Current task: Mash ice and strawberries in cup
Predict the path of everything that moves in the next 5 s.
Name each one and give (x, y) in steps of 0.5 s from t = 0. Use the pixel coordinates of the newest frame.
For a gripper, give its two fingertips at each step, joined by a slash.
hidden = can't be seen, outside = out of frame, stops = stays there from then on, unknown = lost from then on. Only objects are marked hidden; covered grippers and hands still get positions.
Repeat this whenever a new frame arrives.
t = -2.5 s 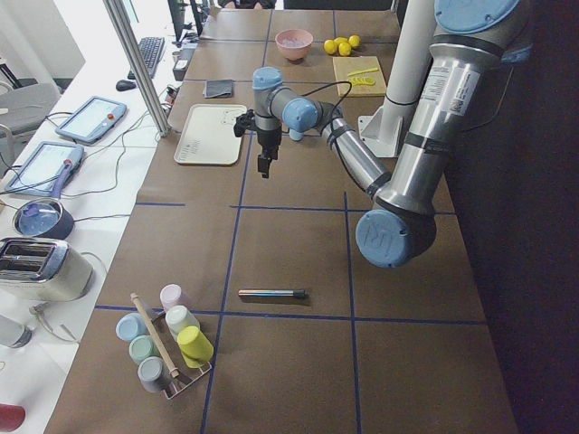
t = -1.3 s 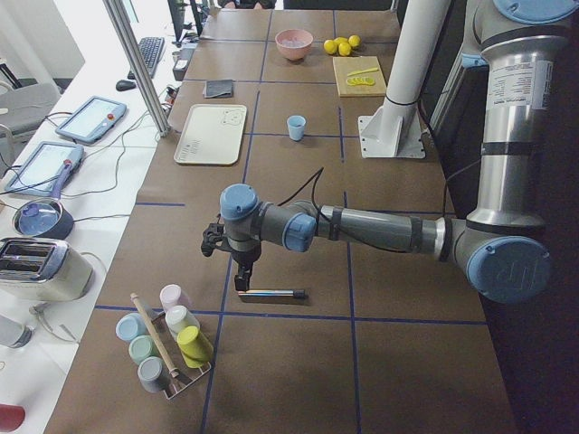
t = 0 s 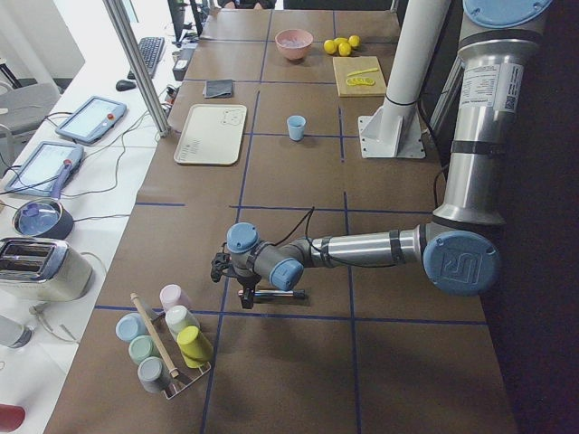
steel muddler with black tip: (272, 294) (271, 294) (267, 286) (259, 254) (257, 199) (256, 144) (269, 107) (284, 87) (288, 94) (291, 100) (294, 105)
robot's left gripper: (251, 305)/(256, 282) (252, 304)/(256, 287) (251, 294)/(253, 287) (237, 255)/(240, 248) (226, 178)/(232, 173) (242, 120)/(248, 115) (262, 82)/(269, 79) (279, 72)/(286, 70) (281, 81)/(288, 79) (288, 86)/(294, 84) (288, 91)/(294, 89)

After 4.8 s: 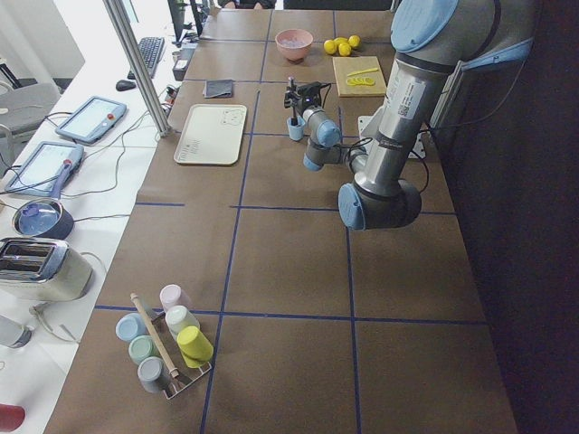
steel muddler with black tip: (293, 103) (294, 107) (295, 109) (294, 106) (291, 93) (287, 90) (282, 97) (277, 105) (272, 131) (268, 164) (262, 185)
robot's left gripper: (288, 89)/(295, 87) (288, 93)/(295, 91) (291, 96)/(297, 94) (288, 92)/(295, 90) (285, 79)/(292, 78) (284, 69)/(291, 67) (277, 72)/(283, 71) (270, 84)/(276, 84) (262, 117)/(268, 117) (252, 151)/(258, 150) (242, 176)/(248, 172)

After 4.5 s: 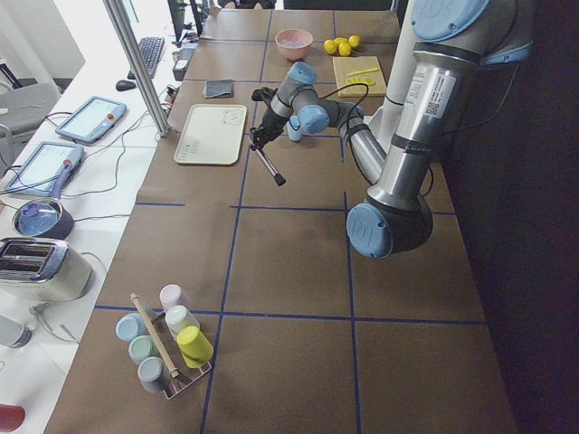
steel muddler with black tip: (268, 164) (262, 185) (265, 209) (273, 234) (274, 258) (276, 282) (277, 291) stops
robot's left gripper: (252, 151)/(258, 150) (242, 175)/(248, 172) (239, 212)/(244, 207) (253, 238)/(255, 231) (254, 275)/(256, 267) (257, 294)/(259, 286) (259, 296)/(260, 288) (257, 297)/(261, 277) (260, 284)/(264, 260) (252, 284)/(260, 258) (243, 302)/(251, 270)

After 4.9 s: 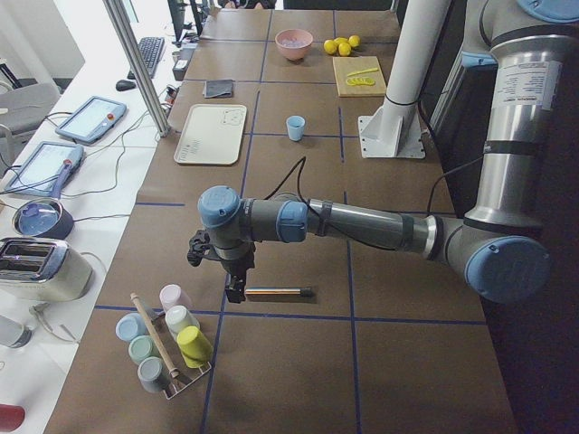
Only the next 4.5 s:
robot's left gripper: (242, 299)/(251, 269) (246, 316)/(250, 281) (250, 324)/(253, 287) (246, 324)/(250, 288) (247, 320)/(255, 286) (247, 320)/(255, 286) (252, 326)/(258, 291) stops

